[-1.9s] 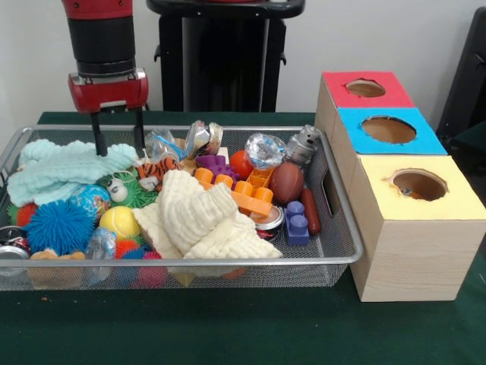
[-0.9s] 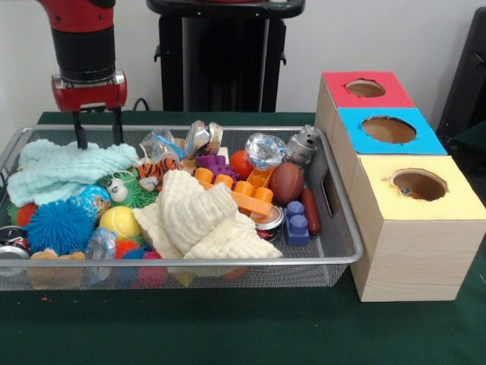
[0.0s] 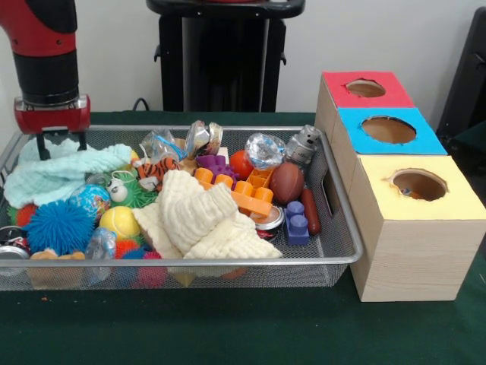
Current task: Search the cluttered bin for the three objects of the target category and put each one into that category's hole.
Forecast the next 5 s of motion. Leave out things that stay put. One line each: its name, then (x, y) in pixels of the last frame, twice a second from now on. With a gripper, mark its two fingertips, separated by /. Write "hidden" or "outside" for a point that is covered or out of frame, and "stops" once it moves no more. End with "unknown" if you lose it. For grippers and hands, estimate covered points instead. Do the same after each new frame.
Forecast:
mint green cloth: (59, 169) (55, 170) (56, 171) (62, 172) (80, 173) (105, 177) (143, 185) (182, 189) (189, 177) (194, 161) (203, 155)
cream cloth: (204, 225) (204, 225) (204, 225) (204, 225) (209, 225) (217, 225) (230, 225) (251, 226) (254, 227) (253, 227) (250, 227)
yellow tennis ball: (120, 225) (120, 225) (120, 225) (121, 225) (125, 220) (132, 215) (142, 220) (148, 222) (151, 221) stops
globe ball: (89, 204) (89, 204) (89, 204) (89, 204) (85, 213) (76, 232) (76, 240) stops
long orange toy brick: (233, 193) (233, 193) (233, 193) (234, 193) (239, 193) (244, 194) (253, 193) (272, 191) (284, 191) (290, 190) (290, 190)
striped tiger toy: (158, 173) (158, 173) (158, 173) (159, 173) (164, 174) (173, 174) (197, 169) (227, 163) (235, 160) (238, 155) (246, 153)
gripper: (76, 170)/(49, 173) (67, 181)/(41, 184) (62, 186)/(61, 186) (67, 188)/(66, 188) (89, 188)/(89, 188) (119, 183)/(118, 183) (156, 186)/(155, 186) (206, 188)/(205, 188) (202, 174)/(202, 174) (205, 157)/(204, 157) (215, 148)/(214, 148)

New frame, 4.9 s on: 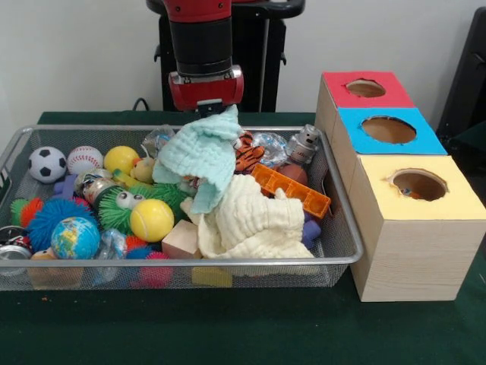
mint green cloth: (200, 155) (213, 153) (230, 150) (252, 151) (270, 154) (276, 158) (278, 165) (272, 173) (256, 181) (258, 193) (267, 204)
cream cloth: (251, 227) (246, 228) (244, 227) (250, 228) (255, 228) (257, 229) (256, 230) (251, 233) (245, 236) stops
striped tiger toy: (244, 154) (253, 153) (262, 154) hidden (304, 161) hidden hidden hidden (306, 162) stops
gripper: (214, 149)/(213, 149) (224, 146)/(223, 147) (245, 148)/(244, 148) (268, 150)/(267, 150) (282, 154)/(281, 154) (286, 161)/(285, 161) (293, 173)/(292, 173) (286, 179)/(285, 179) (261, 179)/(260, 179) (264, 198)/(263, 198) (278, 206)/(277, 206)

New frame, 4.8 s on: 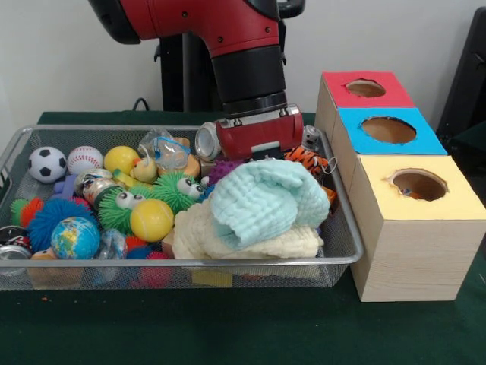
mint green cloth: (267, 202) (266, 208) (254, 214) (243, 206) (172, 196) (86, 186) (41, 175) (38, 174) (39, 179) stops
cream cloth: (245, 237) (245, 238) (240, 241) (238, 241) (227, 238) (216, 236) stops
yellow tennis ball: (152, 221) (152, 221) (148, 220) (144, 219) hidden (94, 207) (93, 200) stops
gripper: (275, 206)/(274, 206) (274, 212)/(274, 212) (262, 233)/(261, 233) (253, 223)/(252, 223) (178, 201)/(177, 201) (79, 182)/(79, 182) (43, 170)/(42, 170) (40, 165)/(39, 165) (60, 166)/(34, 159) (80, 164)/(52, 157) (117, 158)/(89, 153)

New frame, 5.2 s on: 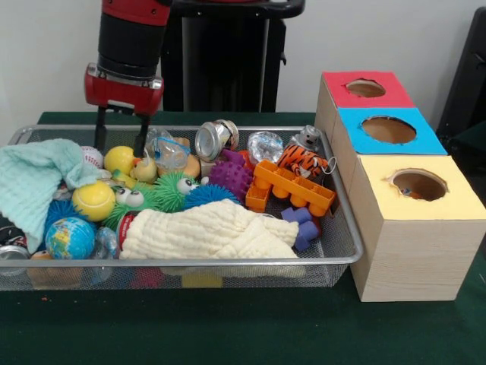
gripper: (124, 156)/(96, 151) (158, 166)/(129, 163) (183, 188)/(154, 188) (214, 216)/(186, 218) (232, 213)/(204, 215) (235, 192)/(208, 194) (229, 194)/(199, 195) (233, 201)/(200, 201) (218, 210)/(185, 209) (206, 235)/(175, 235) (207, 234)/(178, 234)

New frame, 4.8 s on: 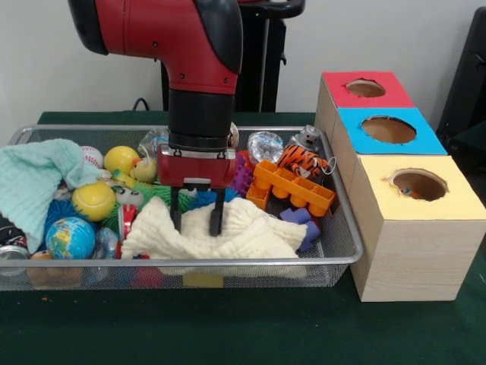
cream cloth: (216, 236) (214, 234) (208, 228) (189, 190) (165, 145) (151, 134) (148, 117) (110, 85) (46, 77) (19, 103) (14, 123)
long orange toy brick: (294, 188) (294, 188) (294, 188) (293, 188) (289, 194) stops
striped tiger toy: (301, 162) (301, 162) (301, 162) (301, 163) (300, 172) (299, 176) stops
crushed red soda can: (138, 225) (133, 224) (131, 220) (129, 216) stops
gripper: (206, 235)/(177, 235) (188, 230)/(188, 230) (185, 221)/(185, 221) (175, 165)/(175, 165) (156, 107)/(156, 107) (141, 95)/(141, 95) (134, 68)/(134, 68) (100, 39)/(100, 39) (17, 22)/(17, 22) outside outside

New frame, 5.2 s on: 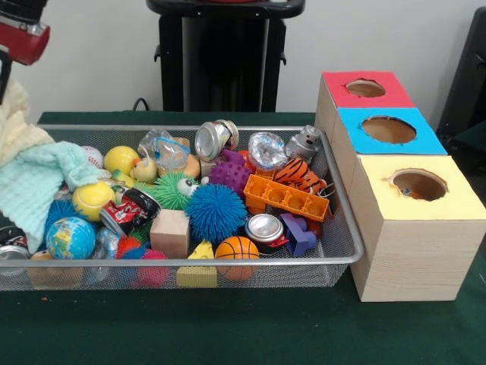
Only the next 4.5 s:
cream cloth: (15, 131) (16, 149) (30, 165) (74, 173) (144, 177) (191, 185) (187, 173) (159, 150) (110, 148) (73, 150)
crushed red soda can: (130, 212) (130, 212) (130, 212) (133, 215) (152, 230) (173, 240) stops
gripper: outside (18, 134)/(18, 134) (55, 161)/(55, 161) (115, 173)/(115, 173) (188, 173)/(188, 173) (243, 167)/(243, 167) (234, 148)/(234, 148) (165, 111)/(165, 111) (90, 103)/(90, 103) (31, 111)/(31, 111)

